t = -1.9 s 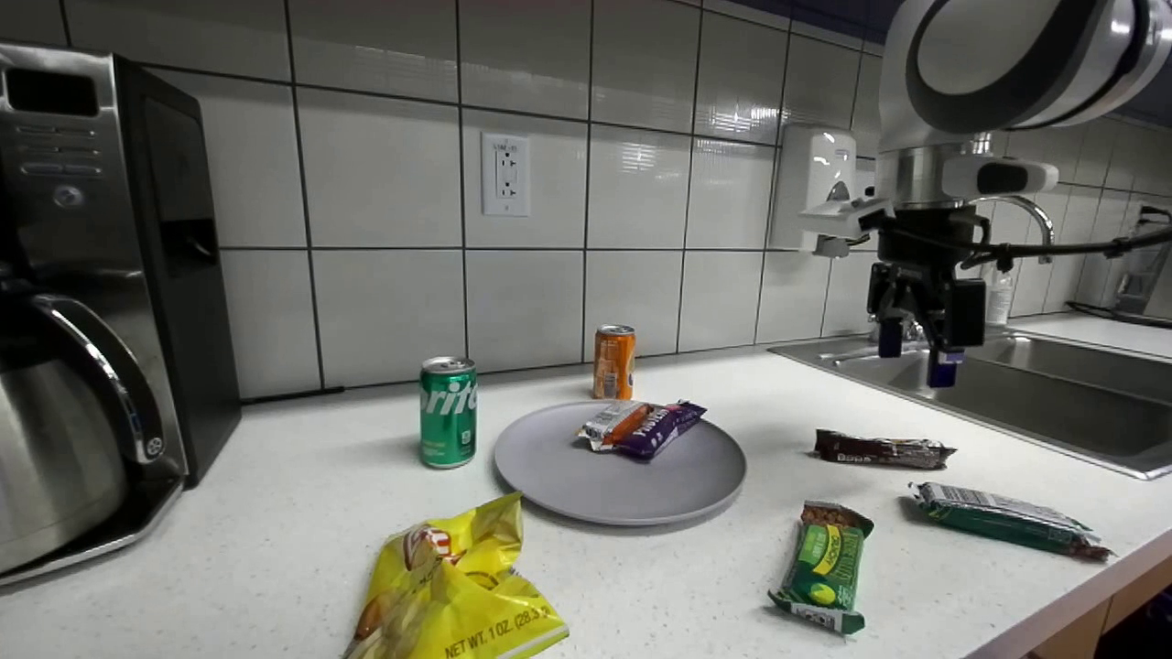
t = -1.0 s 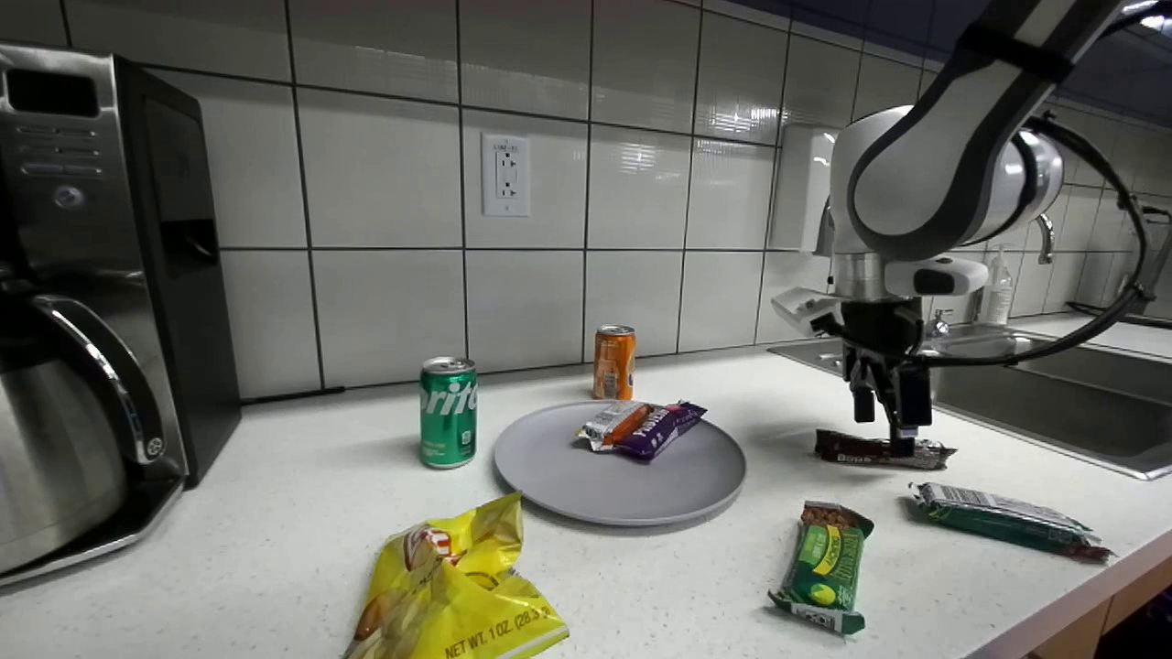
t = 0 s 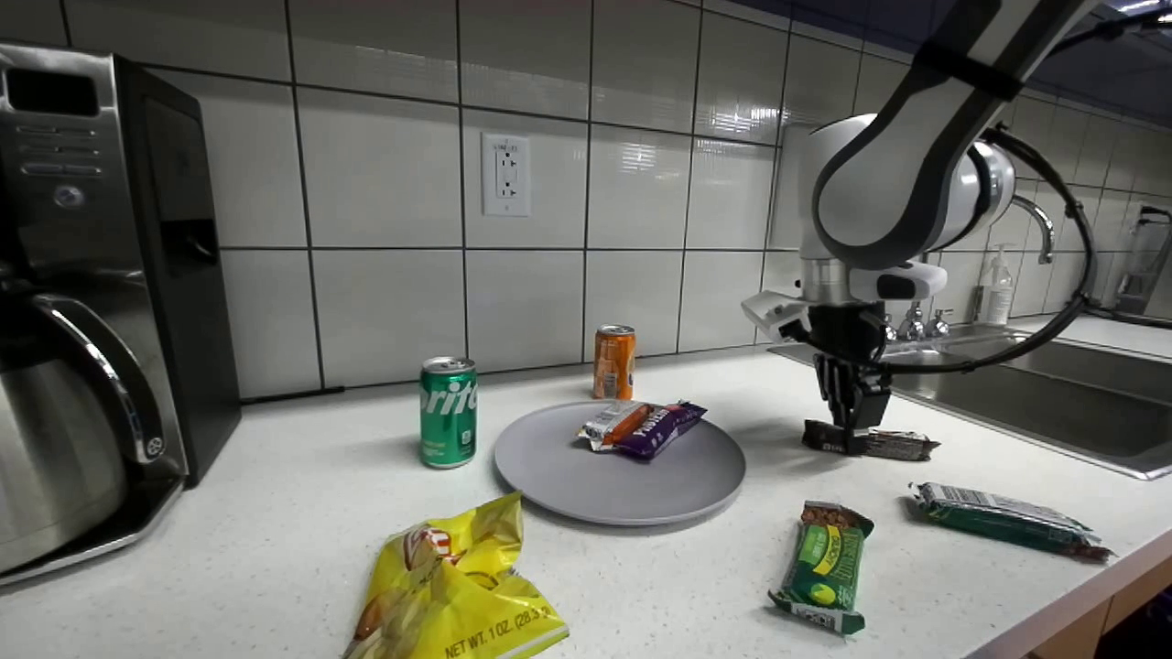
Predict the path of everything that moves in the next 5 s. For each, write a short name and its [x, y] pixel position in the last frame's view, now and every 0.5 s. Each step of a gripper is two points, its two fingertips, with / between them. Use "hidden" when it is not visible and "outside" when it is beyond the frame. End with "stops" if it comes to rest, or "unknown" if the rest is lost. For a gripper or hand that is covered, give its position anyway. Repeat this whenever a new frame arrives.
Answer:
brown snack bar: [868, 441] [861, 425] [831, 387] [803, 373] [780, 372] [757, 385] [730, 400] [702, 412] [683, 422] [674, 435] [671, 436]
gripper: [856, 452]/[844, 441] [848, 432]/[838, 424] [819, 392]/[810, 385] [794, 380]/[783, 373] [772, 378]/[759, 373] [755, 398]/[739, 393] [725, 409]/[708, 405] [697, 421]/[680, 417] [682, 432]/[665, 429] [690, 434]/[654, 426] [707, 418]/[633, 401]

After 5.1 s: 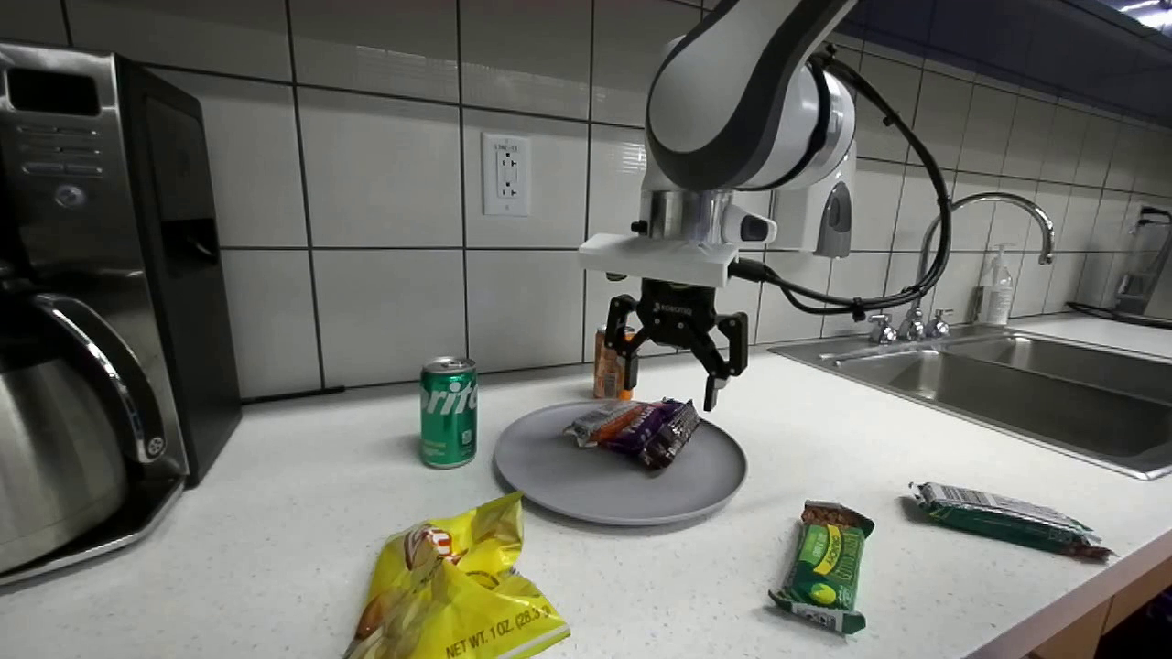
gripper: [706, 406]/[632, 389] [725, 367]/[646, 352] [730, 368]/[651, 353] [731, 368]/[651, 353] [730, 370]/[650, 355] [707, 371]/[625, 353] [704, 379]/[617, 360] [733, 393]/[641, 375] [767, 419]/[666, 400] [804, 446]/[693, 425] [850, 480]/[730, 456]

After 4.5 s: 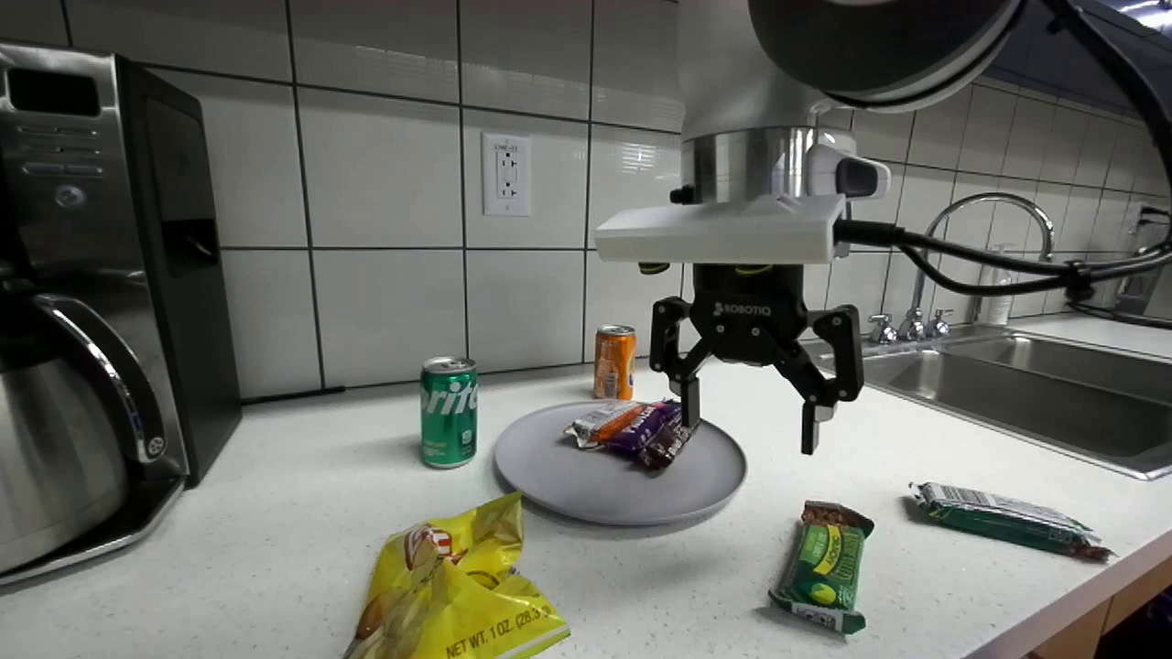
green and yellow granola bar: [824, 567] [824, 567] [824, 567] [824, 567] [824, 567] [824, 567] [824, 567] [824, 567] [815, 560] [787, 514] [749, 461]
gripper: [802, 444]/[691, 423] [847, 478]/[727, 455] [896, 510]/[767, 485] [912, 526]/[780, 499] [902, 537]/[774, 506] [900, 555]/[773, 523] [896, 571]/[770, 536] [881, 579]/[781, 549] [850, 577]/[796, 560] [817, 525]/[766, 510] [779, 472]/[732, 457]

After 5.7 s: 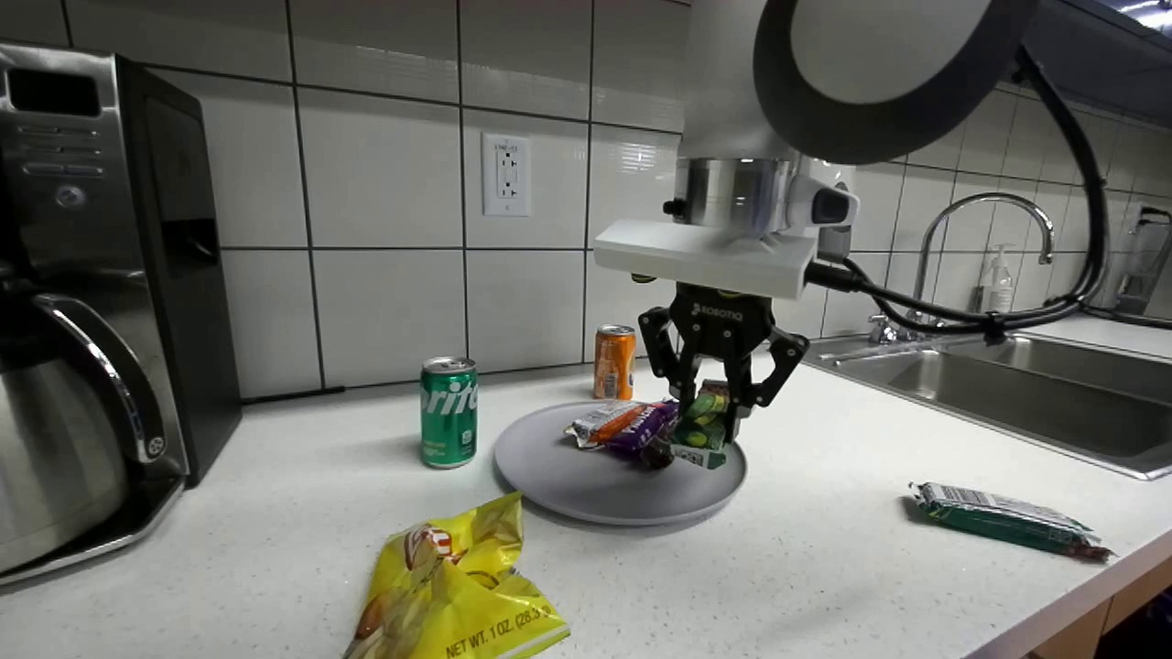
green and yellow granola bar: [703, 425] [658, 425] [620, 432] [618, 444] [613, 459] [610, 477] [601, 474] stops
gripper: [726, 435]/[685, 423] [683, 435]/[646, 424] [638, 438]/[600, 431] [634, 451]/[596, 450] [619, 459]/[582, 462] [616, 476]/[579, 480] [629, 457]/[552, 465] [622, 435]/[540, 441] [617, 410]/[536, 414] [633, 394]/[553, 401] [640, 391]/[560, 398]

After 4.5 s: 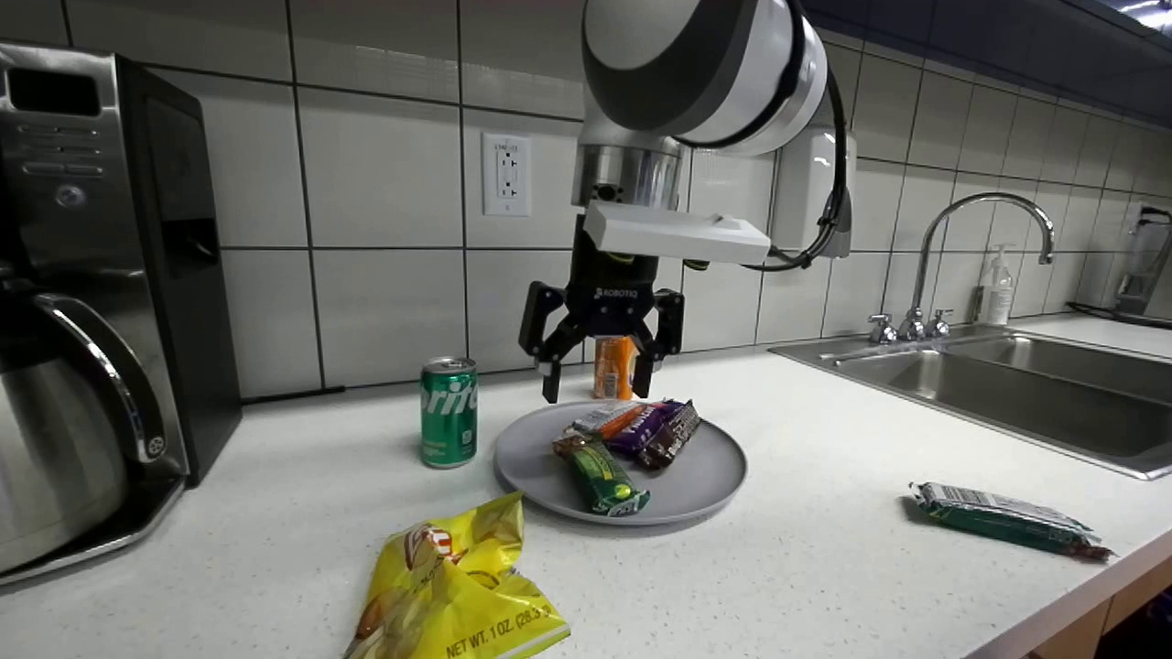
gripper: [634, 393]/[554, 400] [640, 391]/[560, 398] [640, 391]/[560, 398] [641, 394]/[561, 401] [651, 392]/[574, 403] [681, 381]/[606, 396] [725, 374]/[651, 389] [784, 374]/[717, 393] [843, 375]/[798, 398] [888, 375]/[871, 397] [928, 378]/[926, 398]

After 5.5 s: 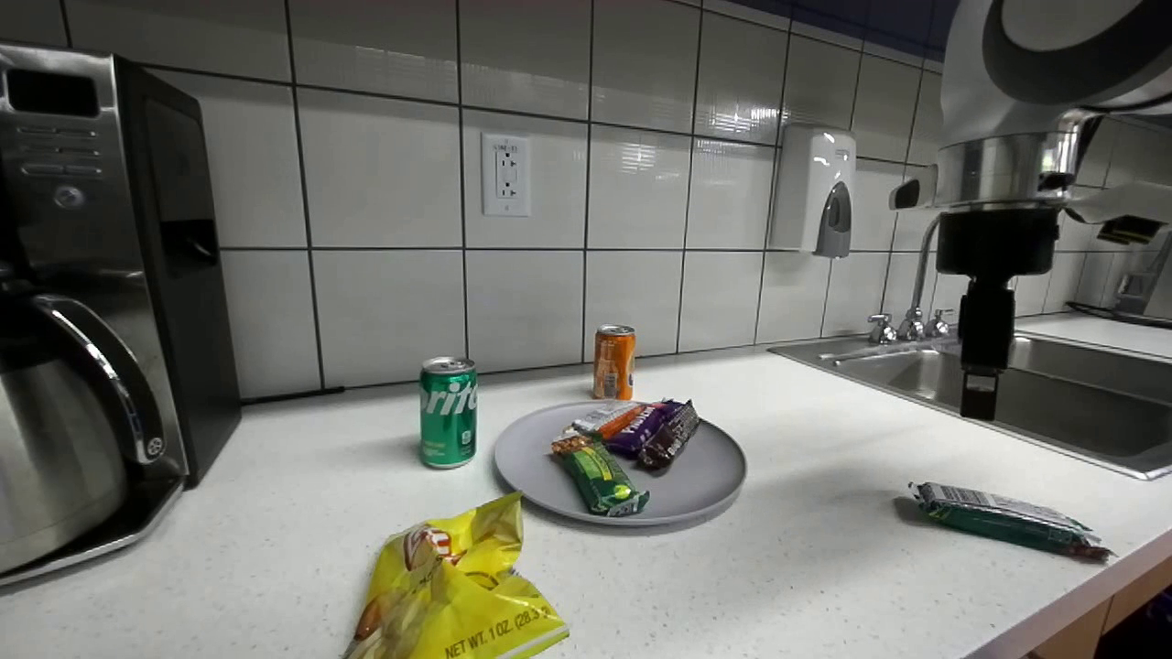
dark green and white snack bar: [1007, 520] [1007, 520] [1007, 520] [1007, 520] [1007, 520] [1007, 520] [990, 494] [971, 467] [945, 443] [880, 440] [815, 438]
gripper: [972, 391]/[979, 418] [985, 403]/[998, 432] [974, 426]/[986, 460] [983, 462]/[1001, 502] [990, 482]/[1010, 525] [994, 501]/[1008, 532] [994, 508]/[1001, 525] [973, 475]/[979, 490] [940, 431]/[939, 443] [878, 426]/[865, 436] [820, 430]/[796, 437]

